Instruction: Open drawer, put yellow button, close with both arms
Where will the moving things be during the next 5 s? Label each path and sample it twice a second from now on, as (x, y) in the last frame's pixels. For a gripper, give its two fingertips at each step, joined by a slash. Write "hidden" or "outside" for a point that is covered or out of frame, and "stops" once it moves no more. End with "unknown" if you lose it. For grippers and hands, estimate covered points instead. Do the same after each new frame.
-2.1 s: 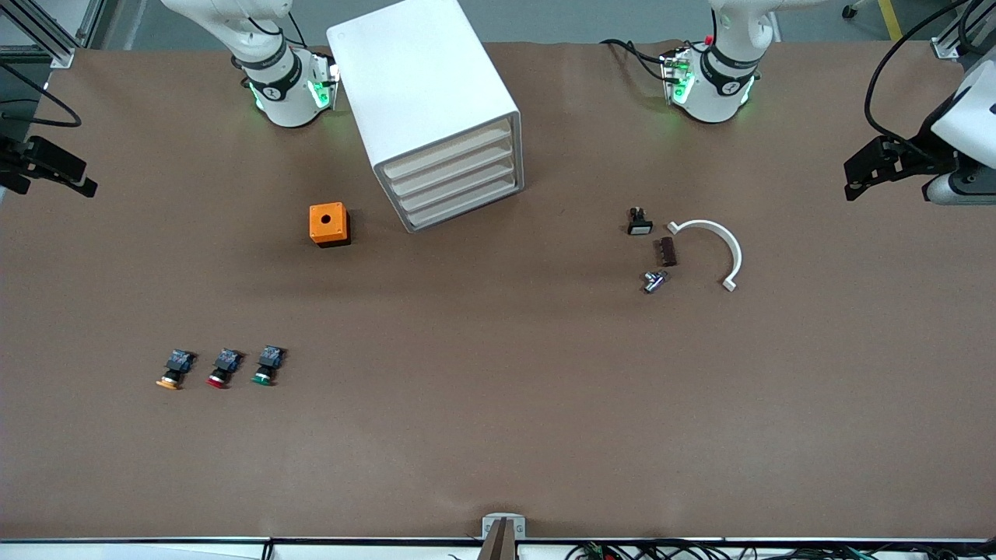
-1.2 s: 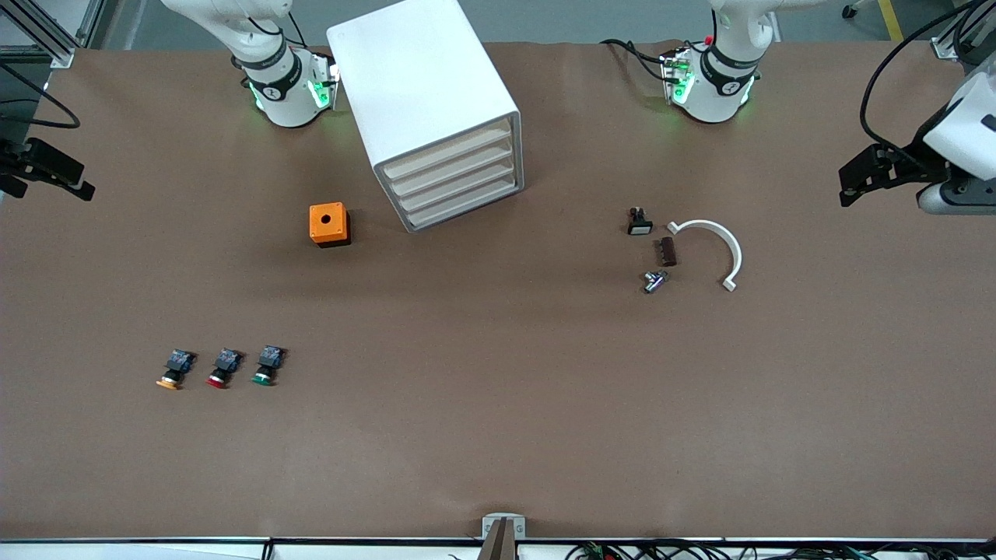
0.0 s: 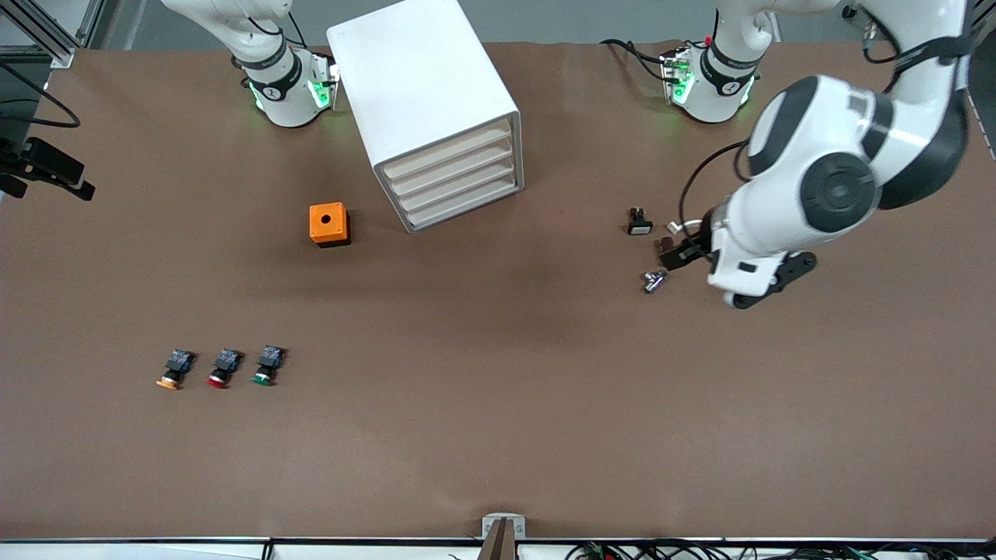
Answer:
yellow push button: (176, 369) (176, 369) (176, 369) (176, 369) (176, 369) (176, 369) (176, 369) (176, 369) (176, 369) (177, 366) (210, 327)
white drawer: (428, 93) (428, 93) (428, 93) (428, 93) (428, 93) (428, 93) (430, 98) (443, 133) (459, 176) stops
robot's left gripper: (670, 256)/(715, 229) (585, 245)/(610, 203) (532, 216)/(536, 171) (496, 196)/(488, 158) (474, 174)/(465, 149) (458, 154)/(451, 134) (454, 151)/(452, 146) (476, 196)/(474, 191) (501, 230)/(498, 218) (537, 285)/(535, 245) (581, 321)/(583, 269)
robot's right gripper: (24, 190)/(88, 193) (39, 203)/(100, 206) (38, 269)/(95, 270) (76, 297)/(123, 308) (120, 330)/(161, 344) (144, 349)/(182, 362) (153, 349)/(190, 362) (156, 354)/(193, 366) (164, 357)/(190, 364) (167, 358)/(184, 363) (193, 317)/(210, 325)

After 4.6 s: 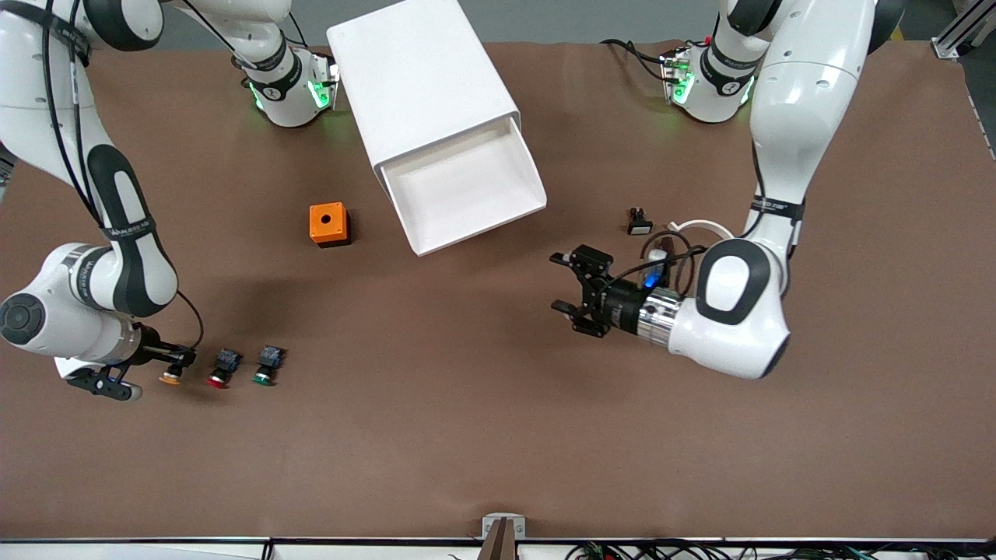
yellow push button: (177, 366) (223, 311) (308, 254) (393, 207) (441, 189) (478, 184) (490, 180) (493, 183) (493, 184) (492, 182) (488, 174)
robot's left gripper: (554, 303)/(552, 259) (595, 324)/(599, 270) (654, 332)/(657, 274) (695, 329)/(703, 274) (683, 313)/(708, 265) (651, 297)/(689, 258) (628, 286)/(673, 255) (591, 280)/(638, 259) (555, 278)/(601, 262) (518, 265)/(561, 251) (478, 237)/(520, 220)
robot's right gripper: (171, 352)/(187, 357) (208, 296)/(225, 305) (311, 234)/(328, 247) (401, 189)/(415, 205) (444, 166)/(455, 183) (482, 171)/(491, 188) (495, 167)/(504, 183) (497, 168)/(505, 184) (493, 162)/(512, 193) (404, 170)/(452, 195) (282, 218)/(338, 234)

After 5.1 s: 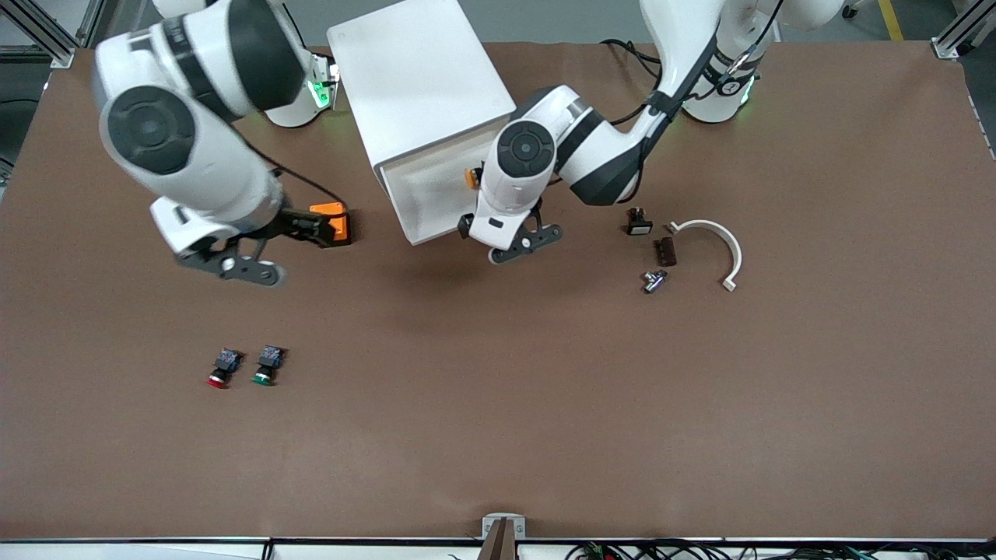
white drawer: (454, 165) (434, 109) (428, 93) stops
robot's left gripper: (474, 233)/(516, 216) (447, 195)/(487, 177) (439, 179)/(476, 160) (451, 202)/(488, 179) (518, 276)/(552, 245) (619, 294)/(655, 258) (719, 266)/(763, 233) (801, 216)/(859, 197) (835, 176)/(901, 171) (828, 158)/(894, 156) (831, 160)/(897, 158)
robot's right gripper: (265, 225)/(322, 239) (160, 245)/(219, 249) (62, 239)/(123, 236) (51, 239)/(112, 236) (42, 230)/(104, 227) (21, 211)/(87, 208) (30, 201)/(91, 197) (25, 187)/(90, 181) (32, 175)/(96, 171) (27, 176)/(92, 172) (24, 176)/(88, 173)

